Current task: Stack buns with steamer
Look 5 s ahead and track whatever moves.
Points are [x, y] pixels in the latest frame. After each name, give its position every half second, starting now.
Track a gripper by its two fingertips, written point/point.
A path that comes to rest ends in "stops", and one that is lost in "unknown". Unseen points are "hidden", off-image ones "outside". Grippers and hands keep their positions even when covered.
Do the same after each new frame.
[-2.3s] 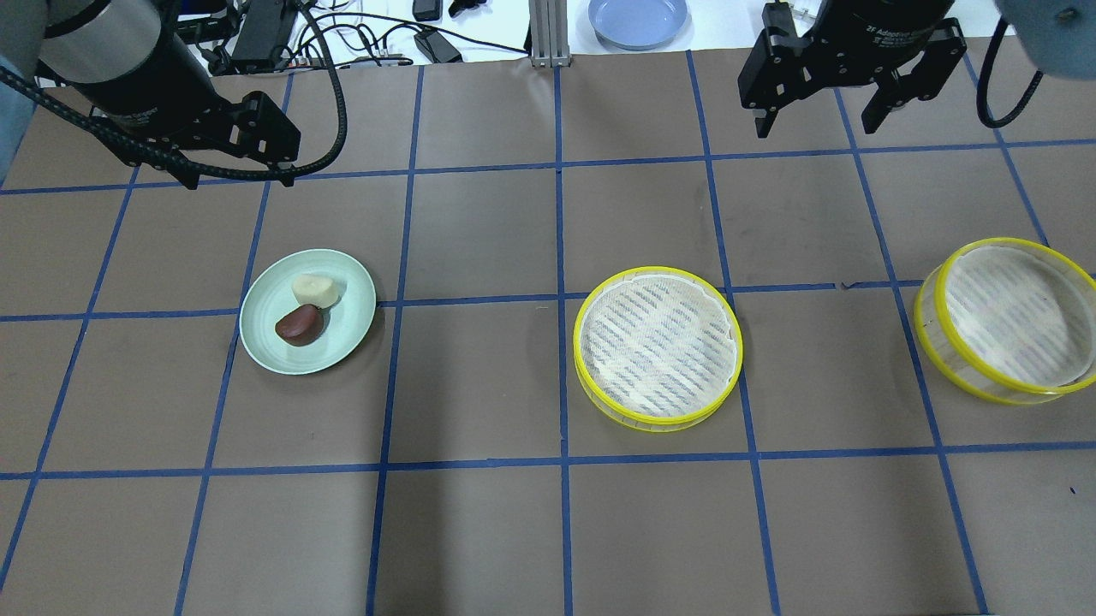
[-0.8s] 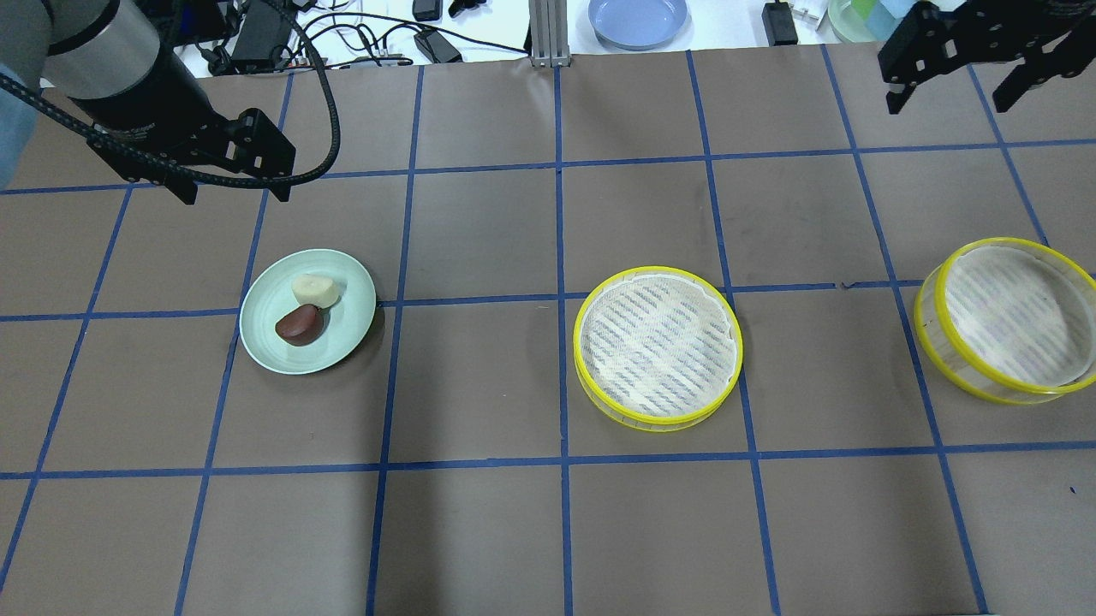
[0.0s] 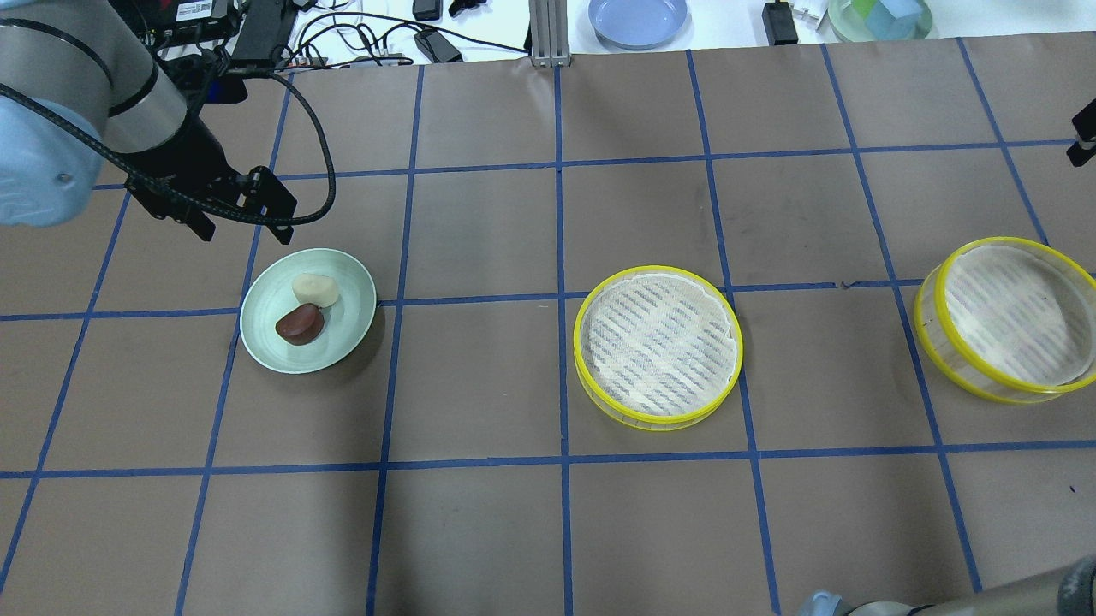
white bun: [315, 289] [315, 289] [315, 289] [315, 289] [316, 290] [313, 291] [320, 270] [413, 251] [522, 269] [600, 312] [617, 349]
yellow-rimmed steamer tray: [1009, 322] [1009, 322] [1009, 322] [995, 302] [981, 286] [949, 264] [891, 257] [858, 267] [853, 272] [856, 274] [842, 268]
robot's left gripper: [216, 238]/[288, 241] [260, 261]/[320, 268] [279, 265]/[334, 274] [290, 277]/[342, 286] [295, 284]/[345, 292] [313, 292]/[330, 294] [313, 262]/[323, 262] [404, 237]/[411, 236] [516, 260]/[524, 257] [590, 308]/[597, 305] [603, 341]/[612, 337]
robot's right gripper: [1074, 163]/outside [1052, 237]/outside [1040, 271]/[1089, 257] [1053, 269]/[1059, 267] [1045, 262]/[1051, 261] [1028, 252]/[1034, 252] [968, 242]/[975, 241] [931, 256]/[938, 256] [933, 258]/[940, 258] [936, 260]/[943, 259] [927, 255]/[934, 254]

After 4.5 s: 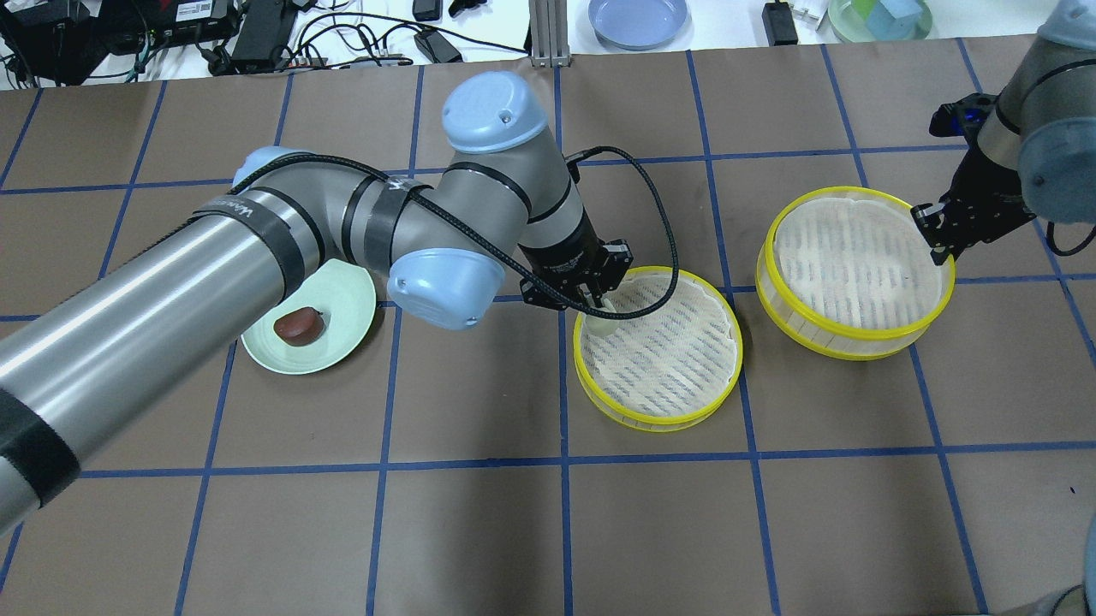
white bun: [605, 315] [618, 351] [623, 355] [625, 354] hidden hidden hidden hidden hidden hidden hidden
yellow-rimmed steamer tray: [856, 274] [841, 268] [784, 277] [718, 291] [676, 313] [663, 327] [657, 325] [658, 316] [662, 319] stops
robot's left gripper: [591, 311]/[599, 308] [604, 341]/[613, 338] [587, 337]/[632, 321] [496, 281]/[562, 268] [378, 257]/[442, 242] [303, 286]/[364, 262] [271, 313]/[332, 293] [275, 325]/[335, 309] [266, 327]/[327, 313] [275, 328]/[330, 315] [293, 319]/[308, 316]
robot's right gripper: [936, 260]/[943, 259] [926, 254]/[932, 254] [883, 259]/[890, 259] [799, 280]/[806, 280] [751, 303]/[758, 302] [742, 308]/[748, 308] [735, 307]/[741, 306] [735, 281]/[742, 280] [737, 289]/[743, 287] [736, 295]/[742, 293] [735, 299]/[741, 297]

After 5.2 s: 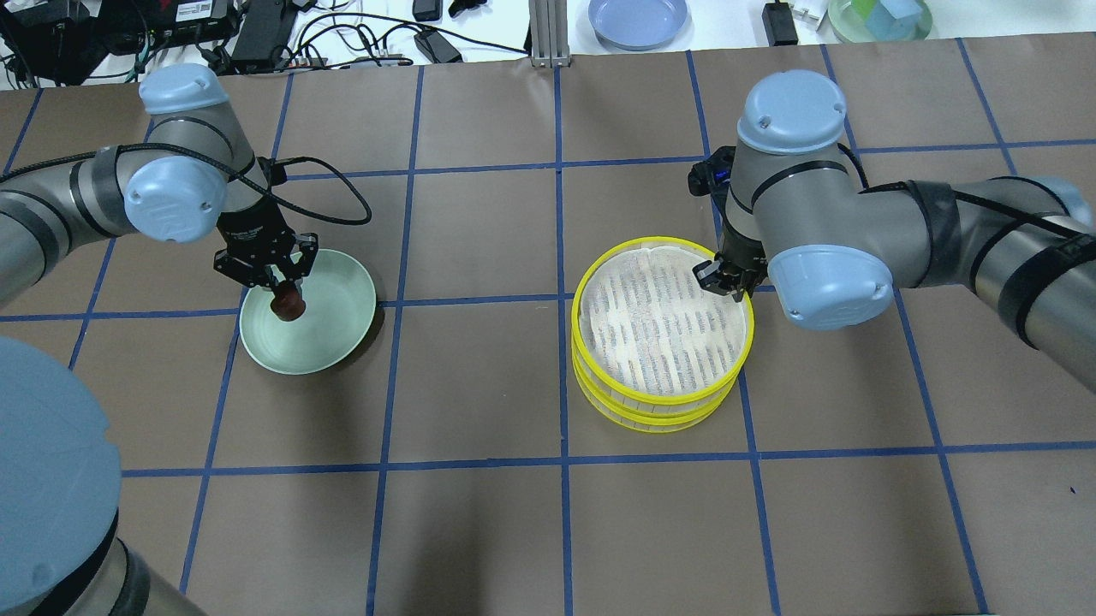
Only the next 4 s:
brown bun: [288, 303] [283, 271] [306, 254] [381, 260] [473, 274] [564, 287] [609, 302] [625, 318] [635, 329]
robot's left gripper: [286, 301]/[299, 298] [280, 266]/[294, 262] [299, 249]/[310, 245] [370, 235]/[381, 230] [471, 240]/[481, 233] [557, 270]/[567, 262] [610, 318]/[620, 310] [601, 335]/[638, 307] [546, 312]/[609, 277]
robot's right gripper: [735, 295]/[741, 293] [735, 295]/[741, 293] [736, 297]/[742, 295] [731, 306]/[751, 298] [716, 267]/[780, 244] [741, 164]/[830, 144] [746, 135]/[847, 128] [737, 142]/[838, 140] [729, 147]/[828, 147]

